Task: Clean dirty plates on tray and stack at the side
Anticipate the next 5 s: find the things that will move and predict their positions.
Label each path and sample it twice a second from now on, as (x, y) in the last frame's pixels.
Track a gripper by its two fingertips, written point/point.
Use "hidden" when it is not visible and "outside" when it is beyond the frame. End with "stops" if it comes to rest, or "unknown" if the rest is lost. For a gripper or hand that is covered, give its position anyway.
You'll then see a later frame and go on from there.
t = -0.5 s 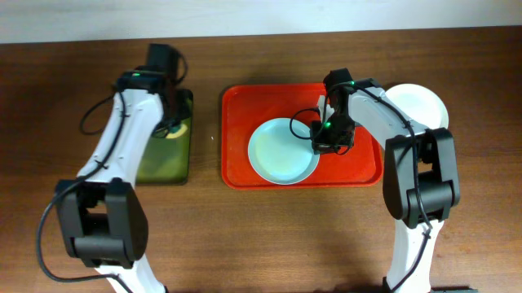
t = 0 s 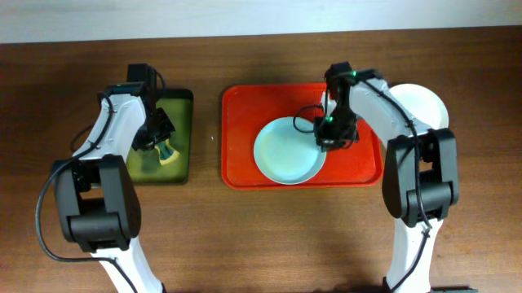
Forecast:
light blue plate: (290, 151) (317, 126) (345, 101) (373, 76) (411, 108) (413, 115) stops
robot's left gripper: (152, 145)/(160, 140) (136, 139)/(168, 116) stops
robot's right gripper: (325, 150)/(325, 150) (316, 84)/(316, 84) (274, 68)/(274, 68) (414, 81)/(414, 81) (444, 119)/(452, 123) (435, 107)/(476, 126) (388, 200)/(435, 208) (365, 207)/(410, 195) (360, 181)/(402, 173) (367, 176)/(408, 176) (367, 176)/(408, 175)

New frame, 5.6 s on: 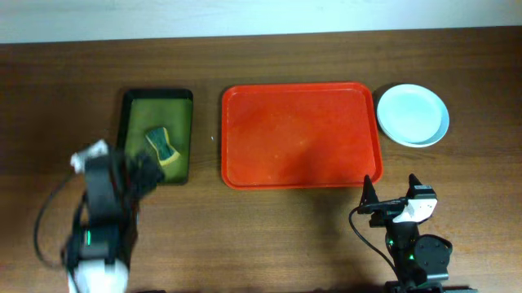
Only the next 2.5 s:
robot's left gripper: (112, 179)/(148, 153) (99, 205)/(138, 184) (105, 189)/(143, 174) (123, 189)/(167, 183) stops

